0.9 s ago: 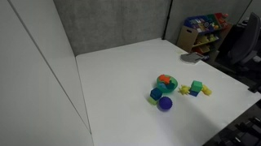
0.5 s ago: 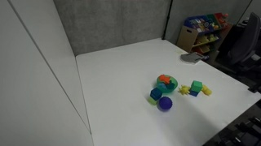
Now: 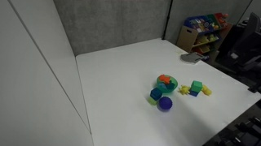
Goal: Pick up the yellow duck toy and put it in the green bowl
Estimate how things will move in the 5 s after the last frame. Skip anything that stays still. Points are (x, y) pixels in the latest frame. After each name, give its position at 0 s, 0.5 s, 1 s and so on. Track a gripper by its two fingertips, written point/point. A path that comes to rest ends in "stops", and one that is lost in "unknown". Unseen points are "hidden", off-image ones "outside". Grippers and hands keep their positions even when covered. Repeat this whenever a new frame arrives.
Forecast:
yellow duck toy: (206, 90) (206, 90) (206, 90) (206, 90) (206, 90) (206, 90) (206, 90) (206, 90) (206, 90) (204, 84) (200, 77)
gripper: (241, 64)/(228, 64) (225, 65)/(209, 65) (228, 62)/(211, 62) (227, 67)/(212, 66) (225, 72)/(210, 72) (225, 73)/(209, 72) (221, 77)/(206, 76) (216, 85)/(203, 84) (211, 89)/(200, 88) (208, 86)/(201, 85) (204, 76)/(196, 75)

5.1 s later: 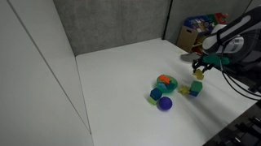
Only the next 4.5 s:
yellow duck toy: (198, 75) (189, 73) (178, 78) (169, 81) (165, 81) (162, 83) stops
gripper: (202, 73)/(194, 73) (193, 70)/(185, 69) (181, 77)/(173, 76) (172, 80)/(165, 79) (170, 76)/(161, 75) (175, 72)/(163, 70) (191, 67)/(178, 67) (210, 69)/(196, 72) (228, 63)/(213, 68) (242, 50)/(225, 54)

